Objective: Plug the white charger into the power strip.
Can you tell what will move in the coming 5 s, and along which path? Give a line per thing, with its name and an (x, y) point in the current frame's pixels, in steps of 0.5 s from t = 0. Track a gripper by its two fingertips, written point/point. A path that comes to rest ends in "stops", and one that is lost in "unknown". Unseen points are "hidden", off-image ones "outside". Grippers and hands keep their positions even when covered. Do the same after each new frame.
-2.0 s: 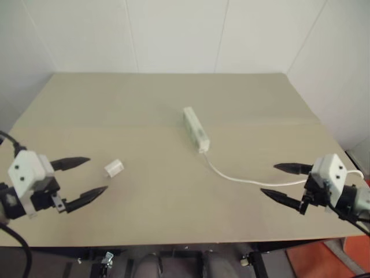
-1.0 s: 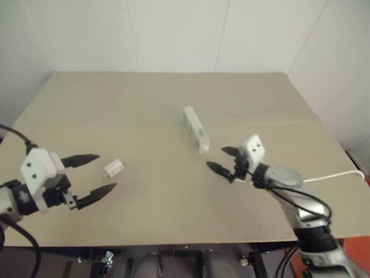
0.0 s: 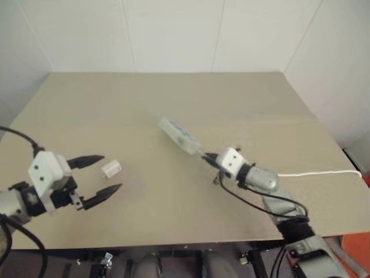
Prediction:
white power strip with blue sockets: (180, 136) (173, 154) (172, 166) (172, 173) (172, 173) (170, 174) (167, 178) (166, 186) (165, 194) (165, 196) (166, 197)
left gripper: (105, 156)/(123, 184) (108, 156)/(125, 184) (111, 156)/(127, 184) (113, 155)/(129, 183) (113, 155)/(129, 183) (113, 155)/(129, 183) (111, 153)/(127, 181) (105, 142)/(121, 165) (99, 131)/(114, 150) (99, 147)/(116, 160) (101, 163)/(116, 175)
right gripper: (204, 153)/(201, 156) (202, 160)/(196, 168) (200, 166)/(190, 180) (195, 169)/(183, 186) (193, 170)/(182, 188) (189, 169)/(178, 189) (186, 172)/(177, 191) (184, 176)/(179, 197) (183, 180)/(181, 204) (183, 183)/(181, 207) (183, 185)/(181, 209)

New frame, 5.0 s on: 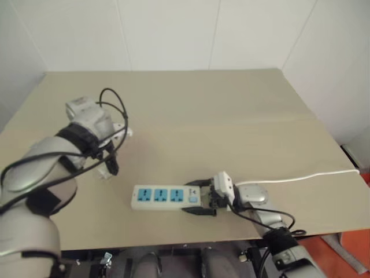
white charger: (107, 170) (107, 170) (111, 166) (129, 146) (172, 105) (177, 167) (175, 185) (175, 190) (174, 192) stops
left gripper: (101, 163)/(116, 175) (103, 165)/(119, 177) (110, 161)/(120, 169) (129, 138)/(139, 144) (171, 91)/(181, 101) (183, 157)/(187, 170) (182, 176)/(184, 189) (181, 181)/(183, 194) (181, 184)/(183, 197) stops

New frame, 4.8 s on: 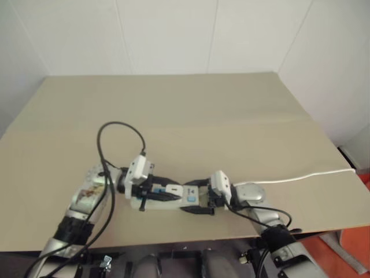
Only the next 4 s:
left gripper: (180, 185)/(182, 197) (182, 184)/(183, 197) (180, 186)/(182, 198) (180, 187)/(181, 199) (179, 187)/(181, 200) (179, 188)/(181, 200) (177, 187)/(178, 208) (167, 181)/(166, 208) (151, 174)/(149, 202)
right gripper: (183, 184)/(179, 208) (183, 184)/(179, 208) (182, 185)/(179, 208) (181, 185)/(178, 209) (181, 185)/(178, 209) (180, 185)/(177, 209) (181, 185)/(178, 209) (183, 185)/(181, 210) (192, 184)/(191, 210)

